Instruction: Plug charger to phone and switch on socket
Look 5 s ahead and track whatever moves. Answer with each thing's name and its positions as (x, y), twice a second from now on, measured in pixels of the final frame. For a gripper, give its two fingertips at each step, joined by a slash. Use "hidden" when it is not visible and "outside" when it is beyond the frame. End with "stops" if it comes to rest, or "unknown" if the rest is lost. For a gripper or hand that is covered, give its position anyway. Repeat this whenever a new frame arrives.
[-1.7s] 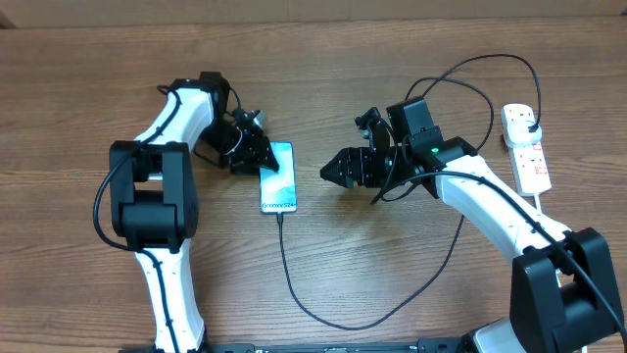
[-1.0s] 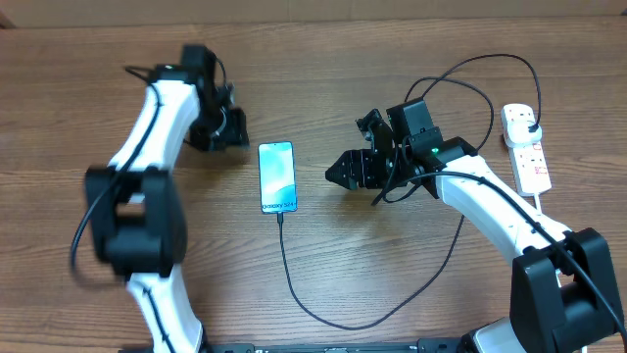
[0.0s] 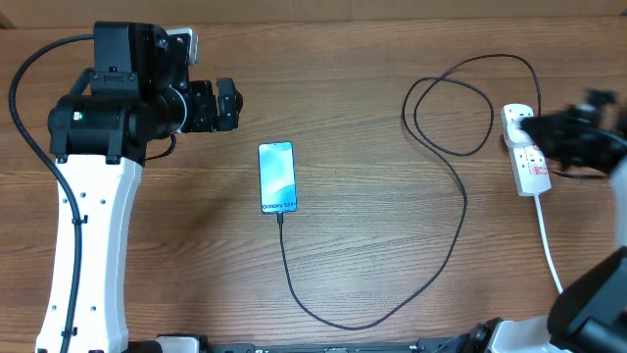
robot's right gripper: (526, 125)/(526, 125) (594, 140)/(594, 140) (577, 138)/(577, 138) (559, 144)/(559, 144) (543, 142)/(543, 142) (540, 144)/(540, 144) (538, 145)/(538, 145) (536, 146)/(536, 146) (535, 146)/(535, 146) (524, 149)/(524, 149) (551, 157)/(551, 157)

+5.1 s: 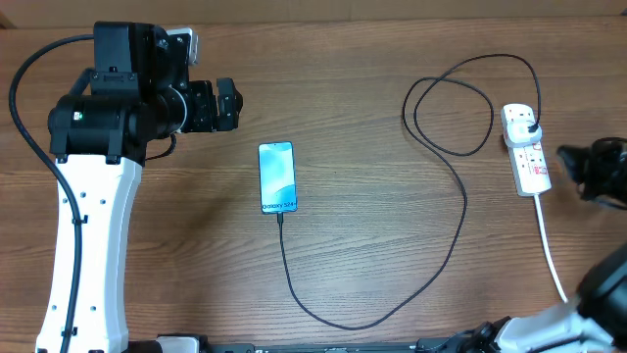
robot's left gripper: (186, 106)/(240, 102) (187, 106)/(240, 102) (187, 106)/(240, 102) (187, 106)/(240, 102) (187, 106)/(240, 102) (187, 106)/(240, 102) (187, 106)/(240, 102) (187, 106)/(240, 102) (187, 106)/(240, 102) (186, 107)/(239, 103) (164, 168)/(222, 167)
robot's right gripper: (562, 148)/(562, 148) (535, 114)/(536, 114) (455, 169)/(488, 167) (442, 170)/(499, 168) (444, 128)/(501, 127) (451, 170)/(505, 166) (439, 198)/(489, 193) (436, 202)/(485, 196) stops

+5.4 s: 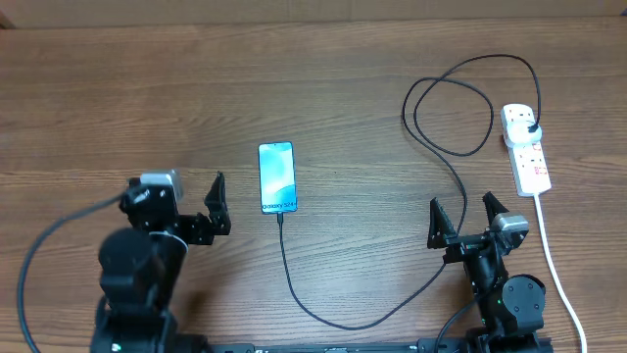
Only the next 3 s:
robot's left gripper: (164, 176)/(220, 177) (168, 193)/(222, 195) (168, 203)/(222, 205) stops

